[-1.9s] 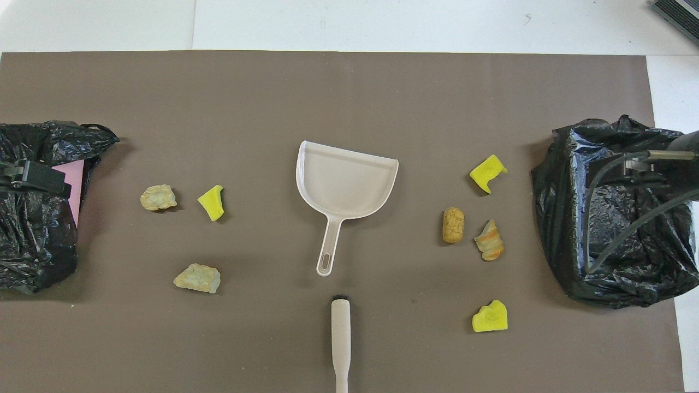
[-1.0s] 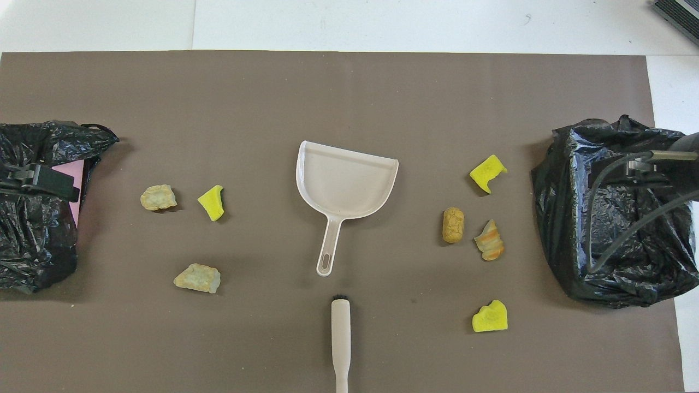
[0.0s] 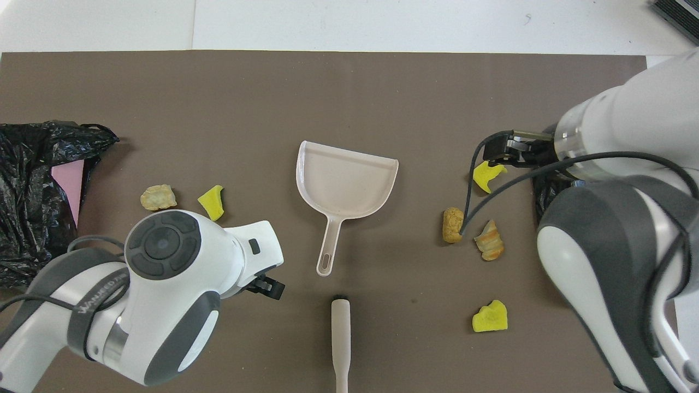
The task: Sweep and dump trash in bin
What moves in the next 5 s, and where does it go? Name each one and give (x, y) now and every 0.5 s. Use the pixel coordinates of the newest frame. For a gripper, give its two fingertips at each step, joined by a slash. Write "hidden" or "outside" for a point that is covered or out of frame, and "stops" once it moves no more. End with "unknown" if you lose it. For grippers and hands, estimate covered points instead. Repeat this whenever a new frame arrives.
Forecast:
beige dustpan: (344, 191) (344, 191) (344, 191) (344, 191) (344, 191) (344, 191) (350, 189) (348, 176) (349, 157) (344, 177) (345, 192)
beige hand brush: (341, 356) (341, 356) (341, 356) (341, 356) (341, 356) (341, 356) (342, 356) (324, 362) (232, 312) (181, 327) (175, 330)
robot's left gripper: (268, 284)/(226, 267) (299, 329)/(261, 312) (338, 380)/(295, 368) outside/(314, 388) outside/(324, 387) (363, 392)/(329, 386) (346, 390)/(335, 387) (312, 377)/(300, 379) (251, 326)/(240, 332) (204, 334)/(192, 342) (205, 325)/(194, 333)
robot's right gripper: (550, 171)/(495, 160) (448, 186)/(400, 174) (390, 211)/(347, 197) (355, 226)/(316, 213) (349, 244)/(310, 231) (343, 247)/(323, 241) (344, 242)/(330, 239) (363, 212)/(348, 213) (388, 203)/(375, 209) (402, 199)/(395, 211) (407, 196)/(406, 210)

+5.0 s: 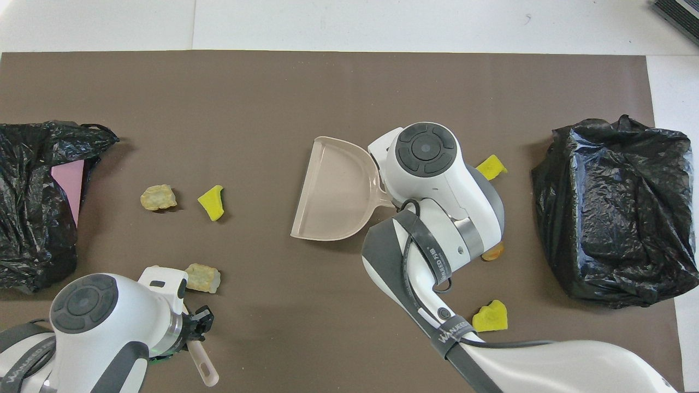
beige dustpan: (345, 192) (349, 210) stops
beige hand brush: (175, 330) (207, 276) (262, 250) (280, 248) (221, 229) (129, 216) (116, 218) (173, 216) (254, 228) (310, 240) (285, 248)
small pale bread piece: (158, 198) (158, 198) (158, 198) (158, 198) hidden (158, 198) (172, 197) (207, 195) (281, 214) (334, 234) (340, 237)
large pale bread piece: (198, 278) (224, 252) (277, 225) (294, 222) (275, 221) (255, 221) (255, 221) (255, 221) (283, 236) hidden (284, 243)
yellow sponge wedge: (212, 202) (212, 202) (245, 180) (246, 181) (246, 181) (246, 181) (246, 181) (246, 181) (289, 181) (342, 192) (353, 194)
robot's left gripper: (206, 324)/(195, 332) (230, 284)/(219, 291) (277, 267)/(266, 270) (298, 262)/(286, 264) (226, 239)/(214, 242) (123, 234)/(111, 237) (127, 240)/(115, 242) (195, 235)/(184, 235) (262, 248)/(251, 246) (323, 263)/(313, 262) (298, 263)/(287, 264)

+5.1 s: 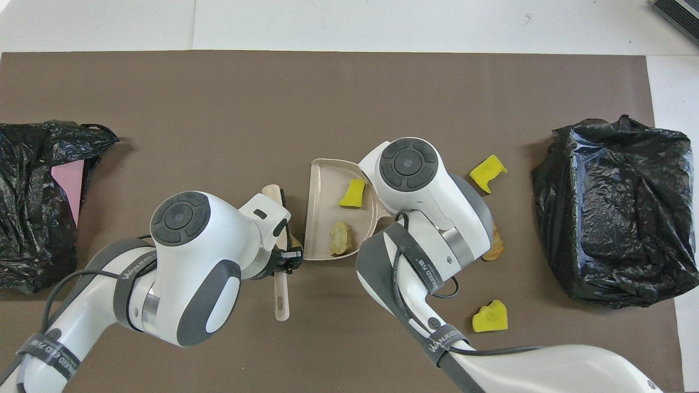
beige dustpan: (351, 211) (351, 214) (350, 216) (349, 216) (349, 216) (351, 215) (361, 206) (405, 193) (491, 180) (638, 190) (677, 198)
beige hand brush: (277, 249) (244, 280) (267, 269) (309, 256) (324, 244) (309, 237) (286, 264) (289, 297) (308, 320) stops
small pale bread piece: (340, 237) (342, 242) (343, 243) (345, 243) (346, 242) (346, 242) (355, 234) (398, 224) (483, 213) (629, 224) (662, 231)
large pale bread piece: (284, 243) (282, 246) (285, 245) hidden hidden (333, 226) (341, 219) (382, 208) (465, 197) (606, 211) (638, 218)
yellow sponge wedge: (353, 194) (351, 198) (351, 199) (352, 199) (352, 199) (353, 198) (363, 188) (406, 174) (490, 160) (630, 169) (667, 179)
robot's left gripper: (289, 267)/(278, 269) (258, 295)/(247, 299) (283, 283)/(272, 288) (332, 269)/(321, 273) (351, 254)/(340, 259) (325, 255)/(314, 260) (292, 294)/(280, 296) (310, 334)/(297, 335) (320, 341)/(306, 343) (324, 304)/(284, 314) (280, 230)/(242, 247)
robot's right gripper: (406, 203)/(405, 217) (405, 203)/(405, 217) (405, 203)/(406, 217) (406, 202)/(407, 216) (406, 202)/(406, 217) (406, 202)/(406, 216) (426, 188)/(427, 203) (515, 168)/(516, 185) (639, 162)/(640, 180) outside outside

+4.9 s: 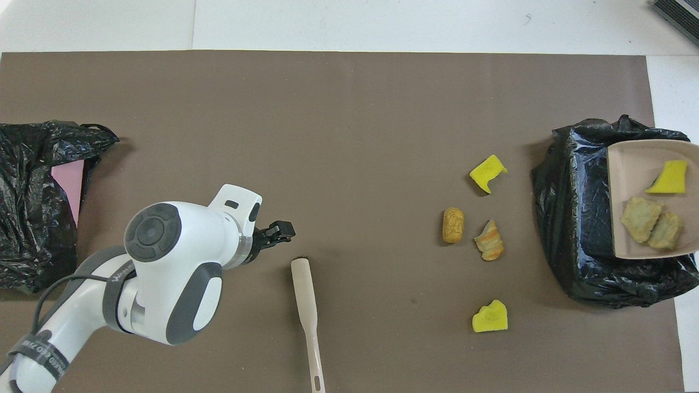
beige dustpan: (677, 196) (679, 207) (688, 216) (698, 209) (651, 176) (537, 138) (435, 119) (375, 125) (337, 136) (313, 147) (308, 152)
small pale bread piece: (666, 230) (622, 240) (599, 242) (596, 245) (596, 248) hidden (596, 248) stops
large pale bread piece: (641, 218) (611, 219) (598, 219) (597, 219) (597, 219) hidden (597, 219) stops
yellow sponge wedge: (670, 178) (647, 190) (640, 200) (644, 207) (644, 205) hidden (644, 206) stops
robot's left gripper: (285, 234)/(247, 252) (223, 198)/(183, 208) (159, 177)/(113, 176) (100, 166)/(45, 164) (72, 181)/(11, 179) (71, 192)/(9, 191) (74, 199)/(13, 198) (75, 198)/(14, 198) (74, 194)/(12, 193) (80, 189)/(20, 188) (87, 183)/(28, 182)
robot's right gripper: outside outside outside outside outside (629, 130)/(622, 151) (498, 152)/(485, 166) (415, 170)/(400, 177) (355, 176)/(340, 179) (323, 192)/(309, 193) (316, 200)/(302, 200)

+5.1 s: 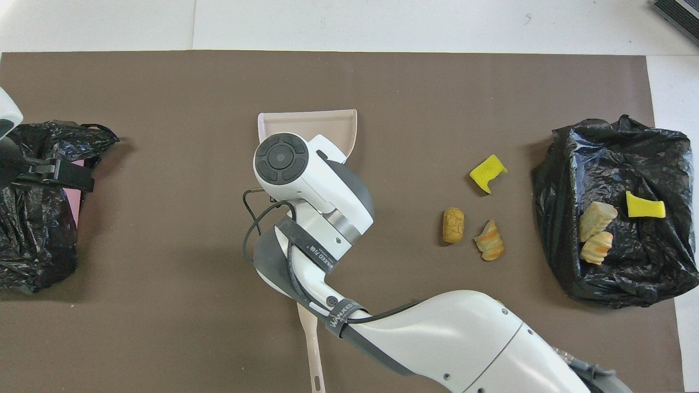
beige dustpan: (308, 153) (308, 153) (308, 153) (308, 153) (308, 153) (308, 153) (309, 153) (303, 145) (273, 121) (257, 116) (265, 151)
beige hand brush: (308, 323) (308, 323) (308, 323) (308, 323) (308, 323) (308, 323) (309, 322) (332, 321) (406, 322) (460, 331) (502, 342)
robot's left gripper: (87, 182)/(29, 181) (100, 177)/(43, 175) (169, 171)/(119, 162) (245, 169)/(200, 164) (302, 171)/(261, 168) (335, 196)/(295, 194) (320, 197)/(301, 196) (296, 182)/(282, 181) (243, 164)/(230, 159) (213, 177)/(203, 166) (213, 207)/(207, 195)
robot's right gripper: (316, 200)/(301, 200) (318, 220)/(277, 221) (328, 314)/(287, 319) (334, 370)/(298, 377) (329, 360)/(298, 365) (326, 361)/(301, 365) (320, 361)/(308, 362) (350, 356)/(338, 355) (432, 376)/(418, 372) (487, 376)/(474, 369) outside/(484, 390)

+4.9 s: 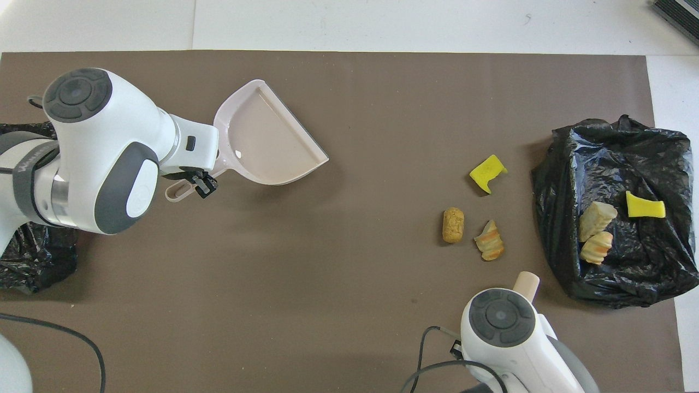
beige dustpan: (261, 140) (276, 187) (321, 221) stops
beige hand brush: (502, 338) (501, 351) (463, 292) (431, 248) (377, 253) (350, 267) (382, 233) (476, 202) (513, 205) (503, 207) (473, 207)
heart-shaped yellow sponge piece: hidden (490, 318) (449, 264) (418, 230) (370, 220) (354, 227) (334, 222) stops
notched yellow sponge piece: (487, 172) (487, 172) (487, 172) (487, 172) (487, 172) (487, 172) (487, 172) (487, 172) (487, 172) (472, 175) (448, 179)
brown oblong nugget: (452, 225) (452, 225) (452, 225) (423, 195) (365, 181) stops
orange striped pastry piece: (489, 241) (489, 241) (487, 235) (480, 227) (482, 227) (482, 227) (482, 227) hidden (482, 227) stops
robot's left gripper: (210, 200)/(203, 188) (235, 231)/(230, 218) (269, 248)/(264, 234) stops
robot's right gripper: outside/(491, 388) (479, 385)/(468, 378) (455, 335)/(444, 330) (424, 285)/(413, 281) (388, 290)/(376, 291) (367, 307)/(354, 310) (399, 276)/(386, 279) (491, 239)/(479, 239) (529, 243)/(516, 243) (525, 240)/(513, 241) (458, 245)/(448, 248)

